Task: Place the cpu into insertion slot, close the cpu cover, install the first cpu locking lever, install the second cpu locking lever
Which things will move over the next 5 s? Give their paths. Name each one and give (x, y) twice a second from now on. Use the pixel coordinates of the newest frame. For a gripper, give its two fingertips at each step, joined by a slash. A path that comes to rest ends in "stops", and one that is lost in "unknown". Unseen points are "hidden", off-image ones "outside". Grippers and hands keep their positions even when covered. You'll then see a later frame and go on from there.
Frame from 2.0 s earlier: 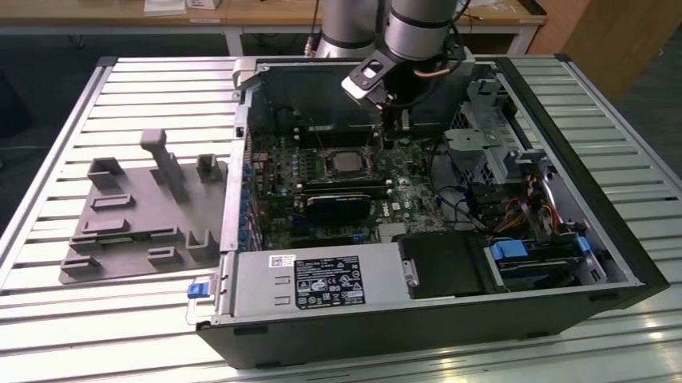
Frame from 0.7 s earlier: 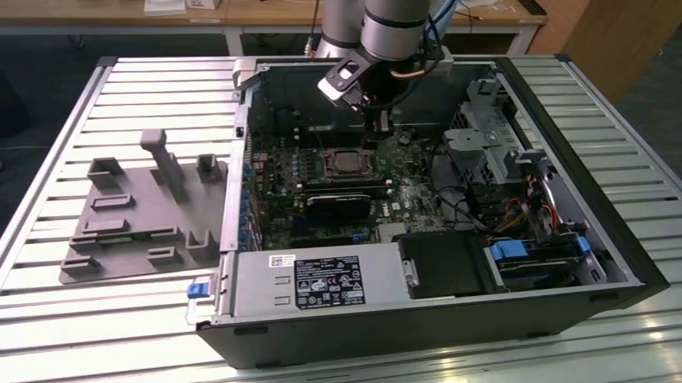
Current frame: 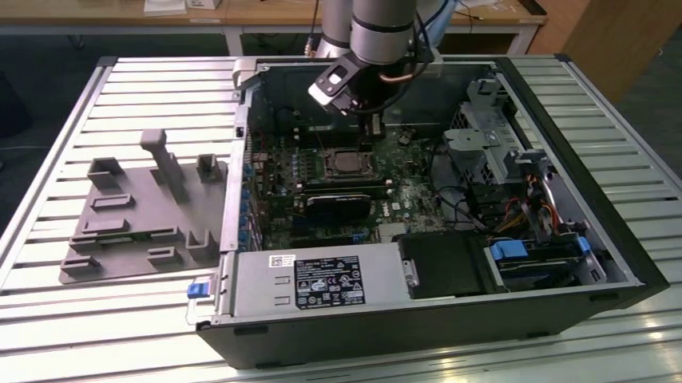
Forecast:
gripper: (364, 155)/(364, 154) (357, 157)/(357, 157) (355, 158)/(355, 158) (353, 160)/(353, 160) stops

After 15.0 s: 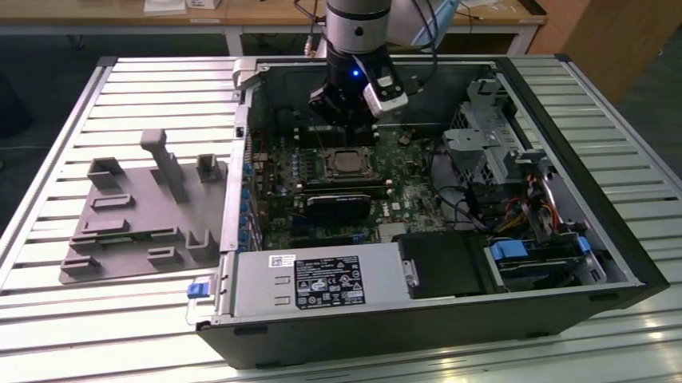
gripper: (350, 146)/(349, 146) (348, 146)/(348, 146) (341, 146)/(341, 146) (332, 147)/(331, 147) (321, 147)/(321, 147) (312, 148)/(312, 148) (308, 148)/(308, 148) (306, 143)/(306, 143) (305, 137)/(304, 137) (304, 130)/(304, 130) (305, 129)/(305, 129)

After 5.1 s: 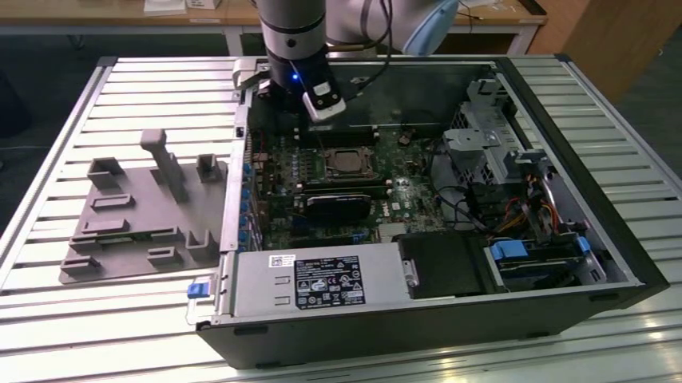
thin metal cpu locking lever: (320, 139) (322, 138) (325, 137) (327, 136) (335, 139) (341, 140) stops
gripper: (306, 129)/(306, 129) (311, 128)/(311, 128) (318, 128)/(318, 128) (326, 128)/(325, 128) (328, 128)/(328, 128) (330, 128)/(330, 128) (335, 128)/(335, 128) (341, 128)/(340, 128) (343, 128)/(343, 128) (345, 131)/(345, 131) (347, 135)/(347, 135)

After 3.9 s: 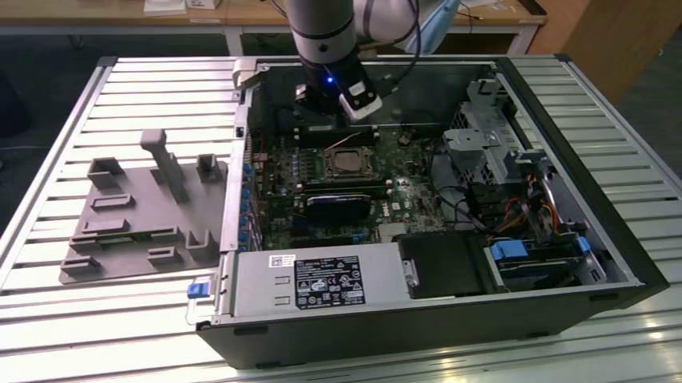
gripper: (343, 128)/(343, 128) (345, 130)/(344, 130) (347, 134)/(346, 134) (348, 137)/(347, 137) (348, 138)/(347, 138) (347, 139)/(347, 139) (347, 139)/(347, 139) (347, 139)/(347, 139) (347, 141)/(347, 141) stops

